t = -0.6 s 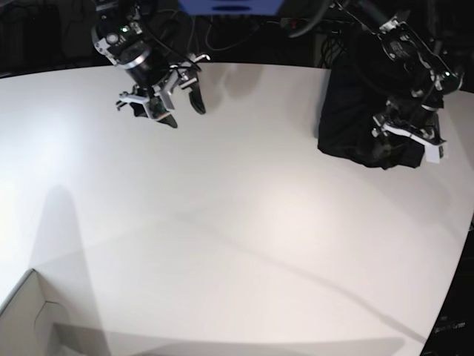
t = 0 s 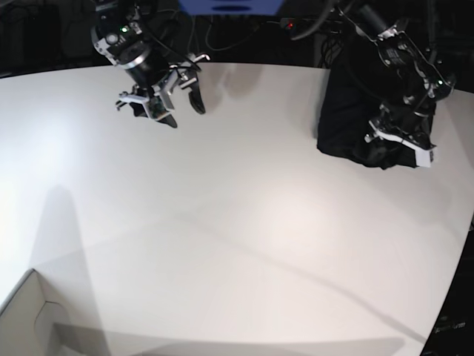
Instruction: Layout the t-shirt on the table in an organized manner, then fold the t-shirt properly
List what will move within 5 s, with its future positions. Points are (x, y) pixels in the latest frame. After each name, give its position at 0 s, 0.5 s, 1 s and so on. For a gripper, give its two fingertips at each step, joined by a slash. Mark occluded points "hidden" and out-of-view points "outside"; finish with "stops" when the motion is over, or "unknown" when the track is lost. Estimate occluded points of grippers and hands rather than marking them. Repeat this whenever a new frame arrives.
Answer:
black t-shirt: (374, 113) (380, 119) (388, 123) (396, 125) (398, 126) (399, 126) (399, 125) (393, 124) (379, 132) (364, 139) (336, 147)
robot's left gripper: (380, 152)/(369, 156) (393, 175)/(393, 175) (416, 169)/(415, 169) (431, 149)/(430, 150) (449, 125)/(437, 135) (454, 122)/(442, 132) (439, 117)/(430, 128) (436, 115)/(426, 125) (431, 139)/(419, 148) (399, 154)/(385, 161) (325, 194)/(309, 194)
robot's right gripper: (199, 112)/(175, 124) (198, 112)/(174, 124) (219, 119)/(194, 133) (245, 126)/(221, 140) (241, 124)/(218, 138) (242, 120)/(219, 135) (240, 115)/(217, 129) (239, 115)/(216, 130) (237, 114)/(215, 129) (228, 119)/(206, 134) (197, 134)/(174, 146)

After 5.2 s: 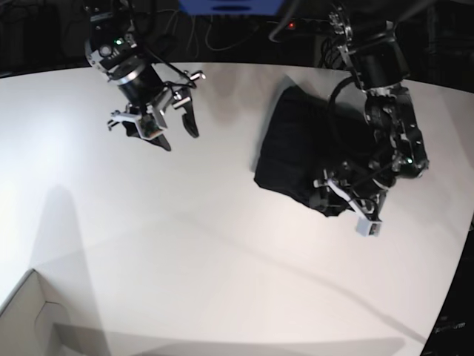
black t-shirt: (321, 151) (321, 151) (315, 149) (296, 147) (272, 144) (267, 143) (267, 143) (265, 144) stops
robot's left gripper: (330, 206)/(312, 204) (389, 208)/(370, 207) (395, 178)/(377, 176) (352, 194)/(351, 194) (265, 219)/(264, 218) (324, 247)/(323, 247) (350, 167)/(349, 167) (304, 186)/(303, 185) (339, 196)/(339, 196) (393, 84)/(392, 84) (358, 23)/(358, 23)
robot's right gripper: (193, 136)/(169, 148) (194, 136)/(171, 148) (194, 136)/(170, 147) (191, 134)/(168, 146) (156, 133)/(132, 141) (151, 133)/(128, 141) (181, 146)/(181, 146) (224, 121)/(223, 121) (173, 125)/(172, 125) (87, 79)/(86, 79) (109, 7)/(108, 7)

